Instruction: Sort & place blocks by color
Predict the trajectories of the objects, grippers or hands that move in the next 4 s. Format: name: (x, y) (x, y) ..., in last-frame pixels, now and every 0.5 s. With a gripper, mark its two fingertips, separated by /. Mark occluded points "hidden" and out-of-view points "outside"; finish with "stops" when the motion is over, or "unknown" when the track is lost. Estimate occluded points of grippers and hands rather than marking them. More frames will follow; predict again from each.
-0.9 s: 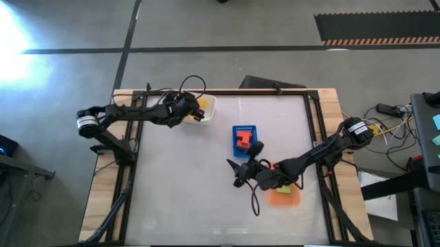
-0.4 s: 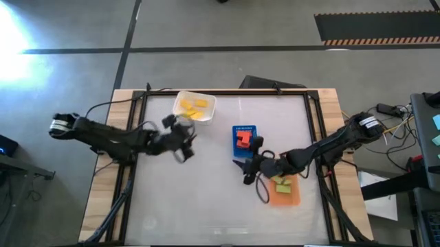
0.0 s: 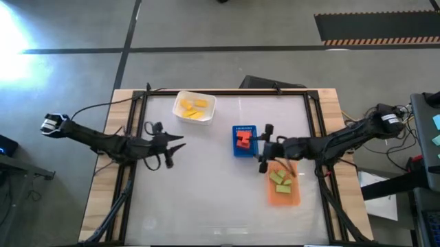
robot's left gripper: (184, 137)/(186, 143) (175, 138)/(175, 138) stops
robot's right gripper: (243, 150)/(244, 141) (261, 137)/(263, 129) (273, 130)/(275, 124) (276, 136)/(277, 131) (279, 152)/(278, 149) stops

